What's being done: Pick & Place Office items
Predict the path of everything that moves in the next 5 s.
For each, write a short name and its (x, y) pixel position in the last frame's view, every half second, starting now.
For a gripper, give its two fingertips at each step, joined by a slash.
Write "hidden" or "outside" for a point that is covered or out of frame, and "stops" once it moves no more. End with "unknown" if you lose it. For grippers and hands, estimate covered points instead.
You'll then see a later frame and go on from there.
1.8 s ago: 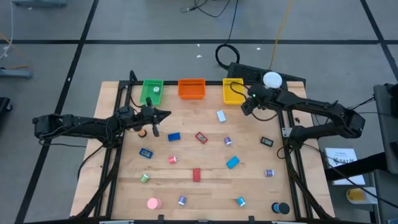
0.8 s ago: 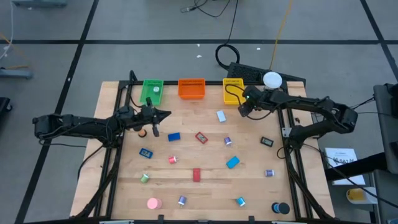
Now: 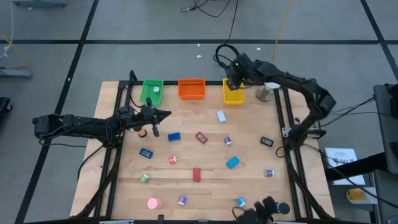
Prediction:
dark blue eraser: (174, 136) (174, 136) (174, 136) (174, 136) (174, 136) (174, 136) (174, 136) (174, 136) (174, 136) (175, 130) (176, 123)
robot's left gripper: (172, 112)/(172, 113) (172, 112)/(172, 113) (172, 112)/(172, 113) (172, 112)/(172, 113) (172, 112)/(172, 113) (172, 112)/(172, 113) (177, 124)/(177, 124) (179, 132)/(180, 137) (176, 131)/(178, 142) (175, 130)/(177, 136) (182, 102)/(186, 106)
robot's right gripper: (234, 79)/(241, 76) (233, 81)/(239, 78) (232, 83)/(238, 79) (231, 84)/(238, 79) (235, 82)/(242, 77) (230, 102)/(230, 102) (229, 103)/(229, 102) stops

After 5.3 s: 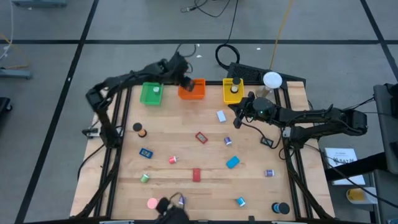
robot's left gripper: (185, 80)/(189, 83) (186, 83)/(191, 84) (184, 87)/(190, 87) (183, 87)/(189, 88) (183, 83)/(191, 84) (186, 81)/(187, 82) (185, 95)/(186, 96) (182, 111)/(182, 112) (183, 115)/(183, 116) (184, 118)/(184, 119) (184, 121)/(184, 122)
robot's right gripper: (228, 105)/(228, 105) (228, 105)/(228, 105) (228, 105)/(228, 105) (228, 105)/(228, 105) (228, 105)/(228, 105) (228, 105)/(228, 104) (228, 105)/(228, 105) (228, 115)/(228, 114) (230, 140)/(233, 135) (226, 147)/(234, 138) (226, 143)/(231, 137)

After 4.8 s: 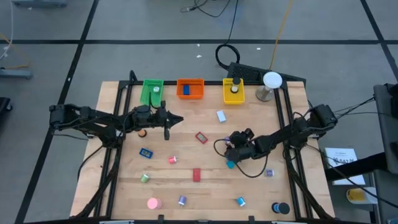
purple thread spool: (228, 141) (225, 140) (216, 139) (212, 139) (208, 140) (204, 141) (201, 142) (198, 144) (198, 145) (198, 145) (200, 136)
robot's left gripper: (184, 118)/(184, 120) (186, 128)/(186, 129) (202, 138)/(203, 146) (207, 136)/(208, 143) (208, 138)/(209, 144) (208, 141)/(208, 146) (204, 143)/(202, 148) (201, 145)/(199, 149) (202, 143)/(200, 147) (202, 144)/(200, 148) (199, 128)/(195, 137)
robot's right gripper: (226, 144)/(232, 137) (224, 142)/(226, 138) (213, 141)/(214, 136) (211, 141)/(212, 136) (210, 142)/(210, 137) (205, 143)/(205, 138) (209, 141)/(211, 132) (200, 150)/(200, 139) (199, 147)/(199, 140) (196, 147)/(196, 142) (199, 140)/(199, 135)

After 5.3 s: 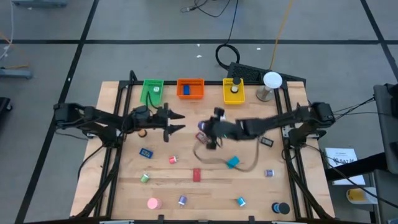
robot's left gripper: (185, 118)/(186, 126) (177, 113)/(178, 116) (175, 112)/(176, 113) (175, 112)/(176, 113) (176, 114)/(176, 114) (177, 117)/(178, 118) (189, 119)/(190, 124) (192, 113)/(199, 123) (192, 113)/(200, 121) (194, 112)/(201, 120) (192, 115)/(197, 121)
robot's right gripper: (200, 126)/(201, 121) (194, 122)/(195, 118) (195, 123)/(196, 118) (196, 124)/(197, 119) (194, 123)/(196, 114) (207, 118)/(207, 116) (222, 117)/(222, 117) stops

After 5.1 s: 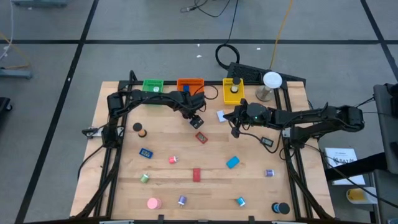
robot's left gripper: (190, 115)/(195, 121) (187, 116)/(193, 123) (186, 119)/(188, 123) (165, 104)/(166, 109) (147, 86)/(150, 89) (149, 85)/(153, 87) (148, 85)/(153, 87) (147, 88)/(151, 89) (146, 87)/(152, 89) (145, 80)/(151, 82) (158, 79)/(159, 80)

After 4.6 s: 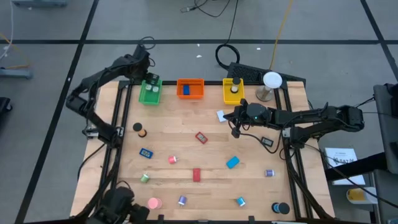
pale blue eraser: (221, 116) (221, 116) (221, 116) (221, 116) (221, 116) (221, 116) (220, 117) (217, 112) (202, 92) (196, 86) (194, 84)
robot's left gripper: (144, 78)/(150, 80) (164, 84)/(164, 85) (176, 111)/(176, 112) (181, 117)/(181, 118) (181, 117)/(181, 118) (181, 118)/(181, 119) (180, 119)/(181, 120) (173, 110)/(173, 110) (170, 104)/(170, 104) stops
robot's right gripper: (223, 116)/(223, 116) (223, 115)/(223, 115) (225, 115)/(225, 114) (227, 118)/(229, 116) (219, 119)/(226, 114) (217, 120)/(224, 115) (218, 119)/(222, 116) (216, 115)/(220, 112) (201, 94)/(205, 91) (193, 86)/(196, 83) (194, 86)/(196, 82)

